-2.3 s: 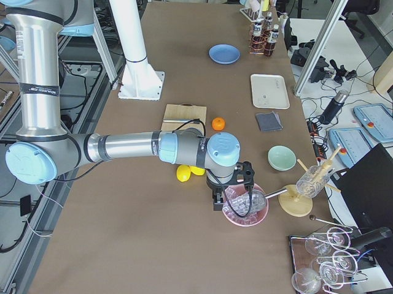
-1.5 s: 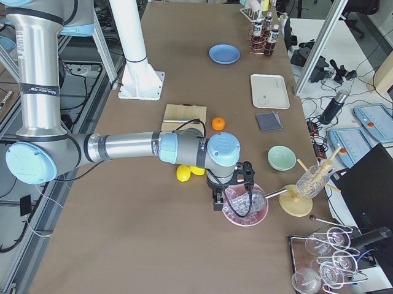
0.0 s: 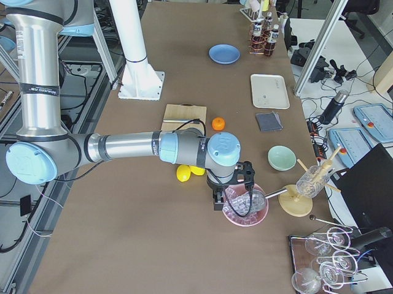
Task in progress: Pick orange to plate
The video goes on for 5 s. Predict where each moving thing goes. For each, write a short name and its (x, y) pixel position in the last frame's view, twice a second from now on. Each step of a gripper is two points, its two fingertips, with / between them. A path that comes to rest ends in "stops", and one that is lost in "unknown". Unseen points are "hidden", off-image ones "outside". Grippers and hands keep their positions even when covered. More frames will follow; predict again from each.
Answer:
robot's left gripper: outside outside outside outside outside outside outside outside outside (227, 10)/(226, 14) (223, 24)/(224, 27)
robot's right gripper: (216, 181)/(217, 204) (217, 181)/(218, 204) (217, 181)/(218, 204) (217, 181)/(218, 204) (217, 181)/(218, 204) (217, 181)/(218, 204) (217, 180)/(218, 204) (218, 178)/(219, 201) (226, 169)/(227, 191) (235, 161)/(236, 182) (239, 157)/(238, 176)

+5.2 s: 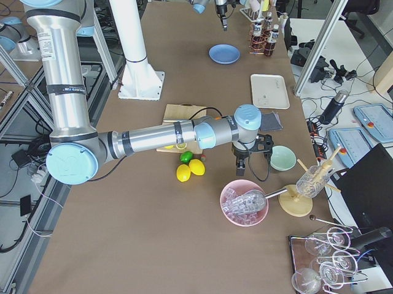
blue plate: (224, 54) (224, 54) (224, 54) (224, 54) (225, 53) (230, 56) (230, 63) (224, 73) (218, 82) (215, 87) (215, 87)
robot's left gripper: (222, 28)/(224, 31) (222, 35)/(223, 38) (221, 42)/(221, 46) (219, 48)/(220, 51) (221, 47)/(221, 48) (226, 47)/(226, 47) (225, 58)/(226, 58) (214, 71)/(215, 71) (210, 76)/(210, 77) (215, 70)/(219, 72) (220, 64)/(225, 66)
robot's right gripper: (239, 154)/(239, 173) (240, 145)/(239, 163) (240, 140)/(238, 157) (239, 140)/(238, 157) (239, 140)/(238, 156) (242, 134)/(240, 150) (241, 124)/(239, 139) (236, 113)/(233, 127) (232, 108)/(229, 122) (227, 108)/(225, 121) (220, 112)/(219, 124)

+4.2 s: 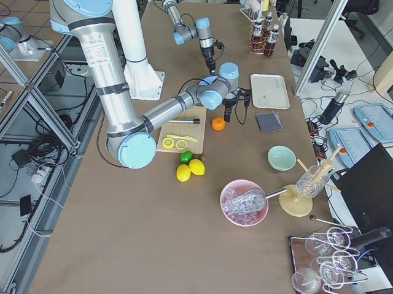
orange: (218, 124) (218, 124) (218, 124) (219, 120) (221, 109) (222, 99) (220, 93) (216, 89) stops
robot's left gripper: (211, 76)/(212, 76) (218, 66)/(222, 68) (220, 64)/(225, 66) (220, 64)/(225, 66) (220, 64)/(225, 66) (227, 56)/(229, 60) (233, 37)/(234, 43) (231, 32)/(231, 37) (231, 32)/(231, 37) (230, 33)/(230, 37) (225, 28)/(225, 32)
robot's right gripper: (230, 107)/(228, 121) (223, 110)/(222, 123) (219, 114)/(218, 126) (219, 118)/(218, 130) (220, 117)/(219, 126) (224, 97)/(223, 106) (219, 82)/(219, 90) (215, 81)/(215, 88) (216, 84)/(215, 91) (216, 78)/(216, 87) (215, 71)/(214, 81)

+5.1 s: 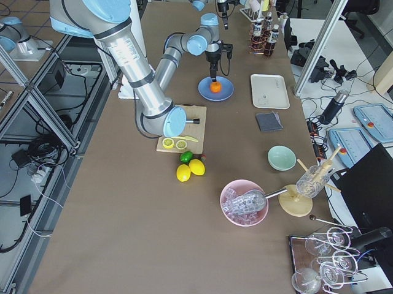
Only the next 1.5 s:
robot's left gripper: (225, 26)/(225, 31) (227, 3)/(226, 9) outside outside
robot's right gripper: (216, 71)/(215, 82) (223, 100)/(225, 112) (224, 141)/(225, 159) (210, 172)/(209, 194)

